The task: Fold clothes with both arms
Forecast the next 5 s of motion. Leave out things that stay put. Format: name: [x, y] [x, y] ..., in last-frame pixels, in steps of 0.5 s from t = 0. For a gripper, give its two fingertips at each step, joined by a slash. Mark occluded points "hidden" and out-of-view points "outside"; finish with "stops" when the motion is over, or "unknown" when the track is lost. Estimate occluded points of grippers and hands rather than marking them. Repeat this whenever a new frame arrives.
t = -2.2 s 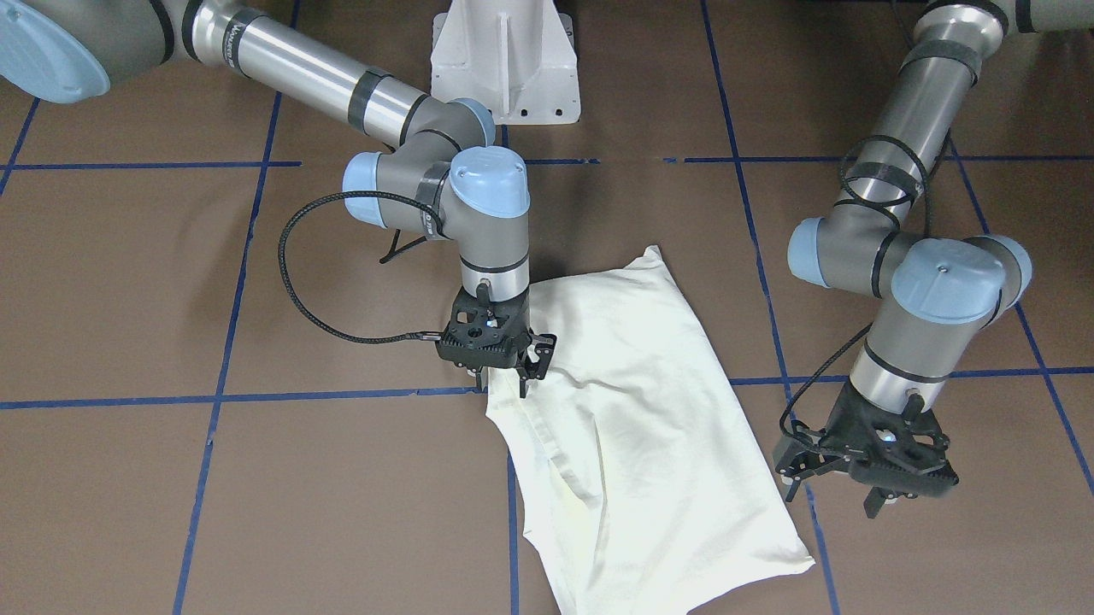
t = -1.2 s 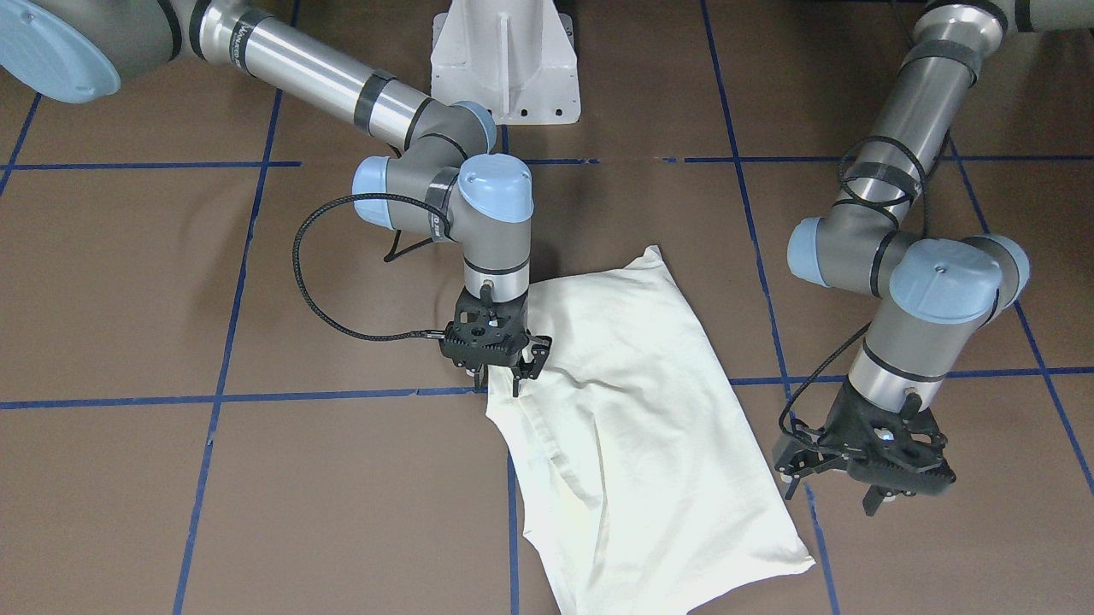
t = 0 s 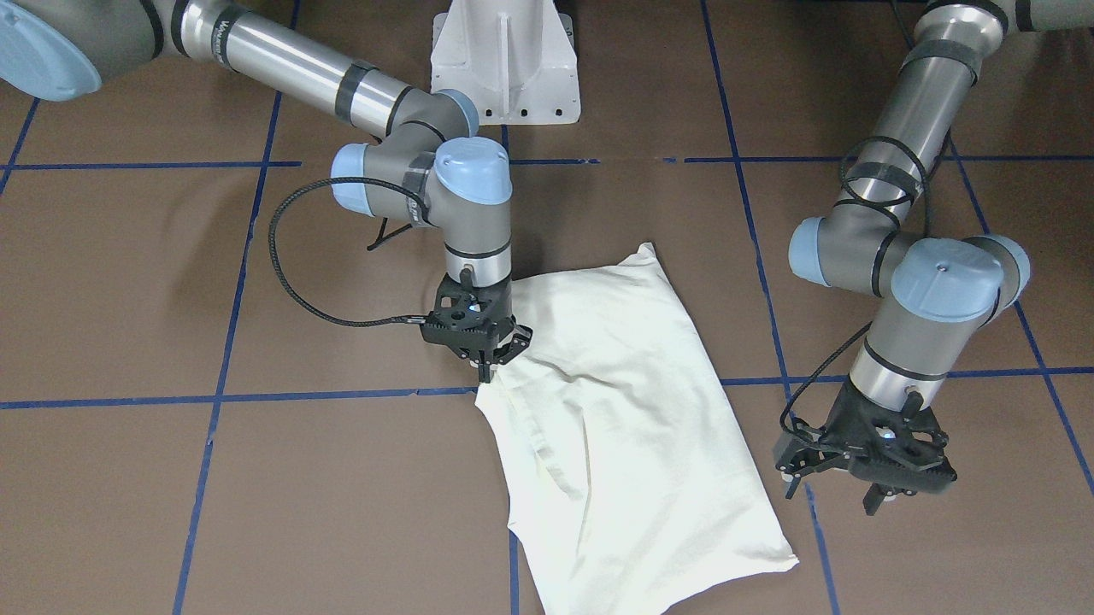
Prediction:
white shirt: [626, 434] [587, 418] [549, 402] [532, 395] stops
robot's left gripper: [862, 511]/[787, 495] [858, 511]/[783, 494] [831, 500]/[757, 483] [760, 430]/[694, 411] [696, 293]/[643, 276] [640, 238]/[604, 232] [624, 232]/[600, 231] [613, 232]/[589, 231] [607, 234]/[589, 233] [596, 232]/[595, 232] [595, 231]/[594, 231]
robot's right gripper: [487, 378]/[486, 378] [436, 326]/[435, 326] [432, 299]/[414, 298] [443, 268]/[386, 272] [430, 237]/[373, 241] [429, 236]/[372, 240] [429, 237]/[372, 241] [429, 237]/[372, 241] [430, 237]/[373, 242] [434, 238]/[385, 236] [447, 239]/[411, 227]

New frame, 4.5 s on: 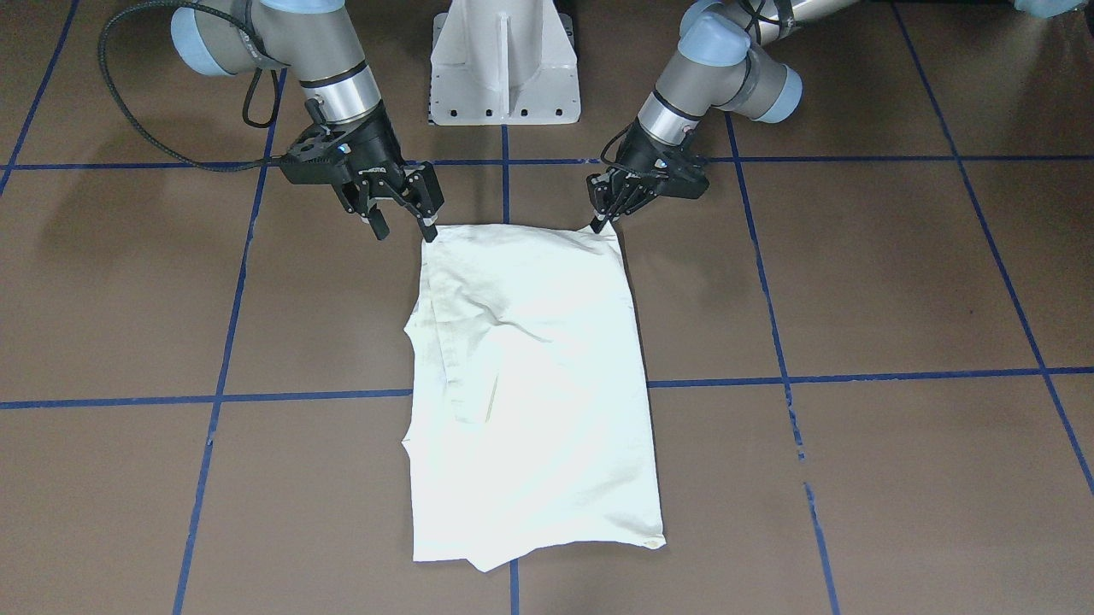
white shirt: [532, 395] [532, 395] [532, 395] [532, 395] [532, 395] [532, 395] [532, 395] [532, 395] [532, 395] [531, 375] [530, 295]
robot's left gripper: [596, 232]/[595, 232] [595, 231]/[594, 231] [595, 234]/[594, 234] [595, 234]/[594, 234] [595, 234]/[594, 233] [595, 234]/[593, 233] [595, 234]/[594, 234] [595, 233]/[594, 233] [594, 233]/[593, 233] [590, 226]/[589, 226] [579, 140]/[578, 140]
robot's right gripper: [435, 238]/[387, 235] [448, 240]/[411, 227] [462, 250]/[424, 232] [472, 258]/[435, 239] [472, 257]/[436, 239] [472, 262]/[437, 244] [476, 269]/[444, 252] [478, 270]/[451, 256] [465, 266]/[463, 265] [467, 260]/[464, 258] [450, 199]/[447, 198]

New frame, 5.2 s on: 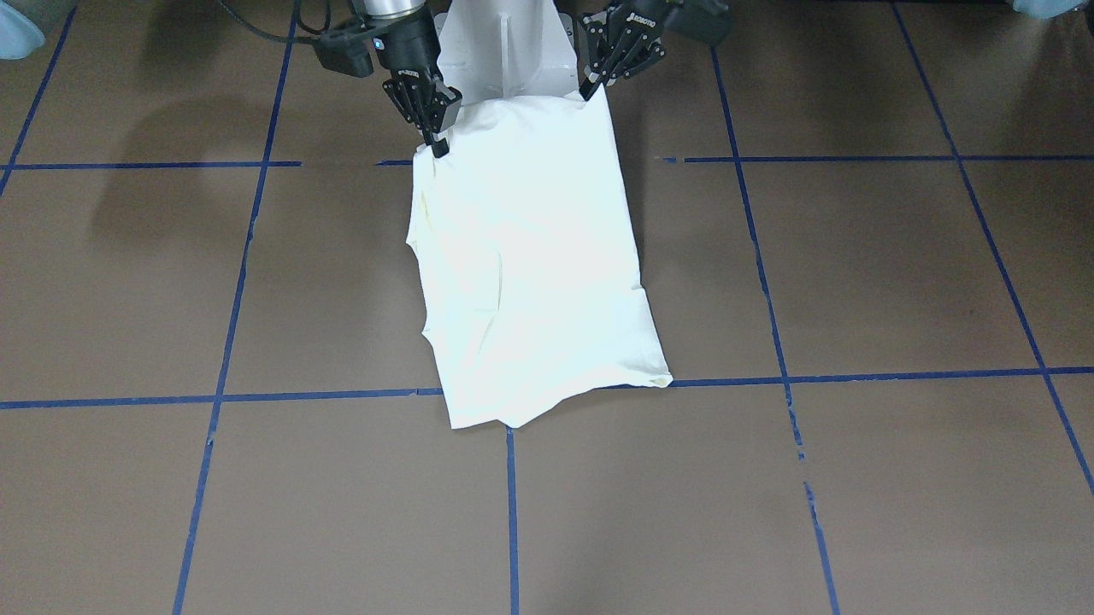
white shirt: [530, 263] [534, 283] [539, 303] [544, 323] stops
robot's left gripper: [585, 104]/[584, 104] [587, 120]/[585, 119] [613, 209]/[611, 209] [634, 284]/[632, 284] [644, 337]/[642, 338] [649, 339]/[634, 339] [669, 296]/[614, 285] [649, 305]/[596, 277] [645, 316]/[597, 279] [631, 305]/[587, 266] [613, 296]/[589, 274]
robot's right gripper: [443, 159]/[440, 158] [451, 173]/[448, 172] [456, 242]/[453, 240] [479, 325]/[476, 323] [466, 354]/[463, 352] [483, 362]/[457, 349] [526, 334]/[464, 321] [508, 332]/[444, 324] [501, 333]/[437, 325] [497, 334]/[433, 326] [492, 336]/[428, 327]

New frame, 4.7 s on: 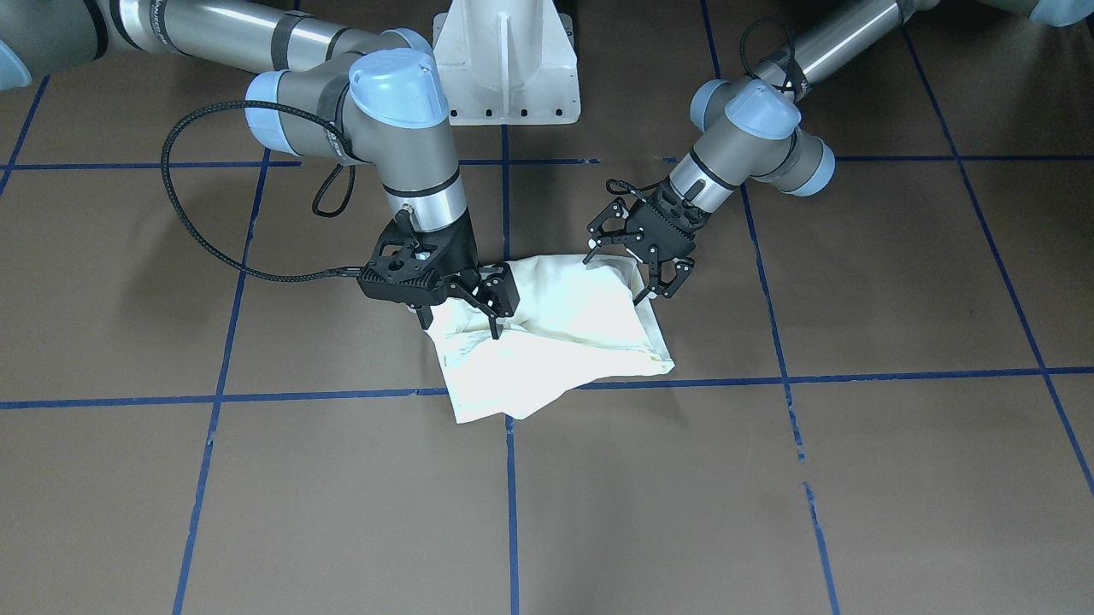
white shirt: [544, 331] [551, 324] stops
robot's left gripper: [629, 303]/[586, 264] [604, 289]/[593, 279] [609, 261]/[607, 259] [628, 260]/[598, 221] [630, 257]/[598, 216] [612, 243]/[609, 239] [618, 241]/[614, 236] [671, 266]/[636, 225] [638, 244]/[597, 207] [606, 241]/[566, 215] [610, 256]/[570, 236]

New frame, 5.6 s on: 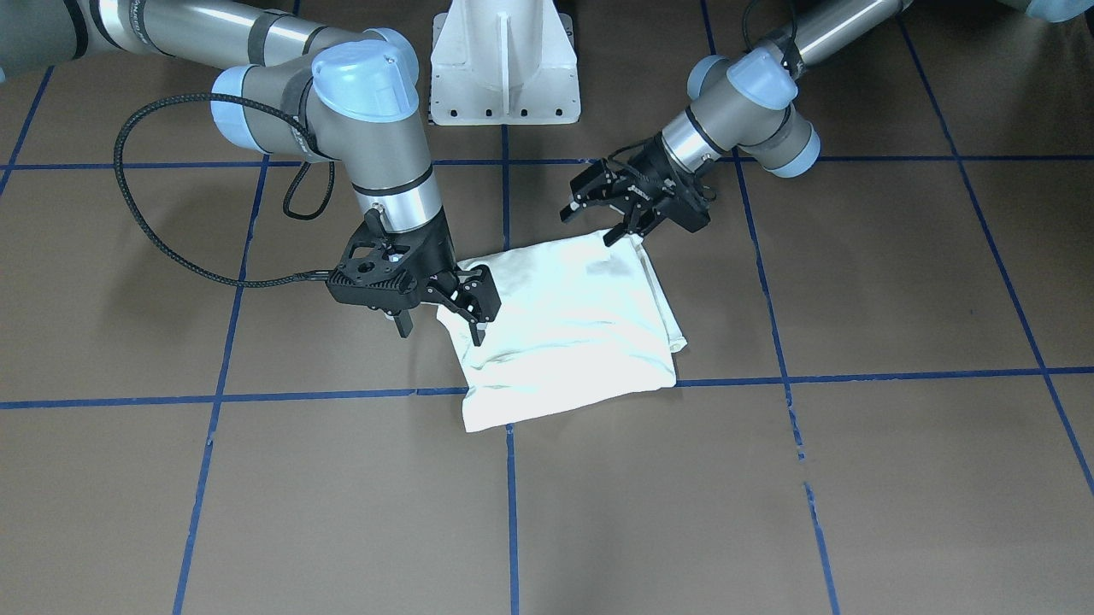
robot's left gripper: [604, 245]/[563, 223] [648, 258]/[605, 229] [711, 289]/[662, 259] [718, 290]/[669, 260] [717, 289]/[669, 259] [743, 305]/[691, 279] [858, 348]/[791, 323] outside/[1025, 336] outside outside outside
robot's right gripper: [478, 342]/[412, 334] [494, 336]/[427, 329] [525, 349]/[461, 341] [516, 365]/[454, 360] [505, 382]/[442, 378] [466, 411]/[395, 410] [287, 440]/[200, 449] outside outside outside outside

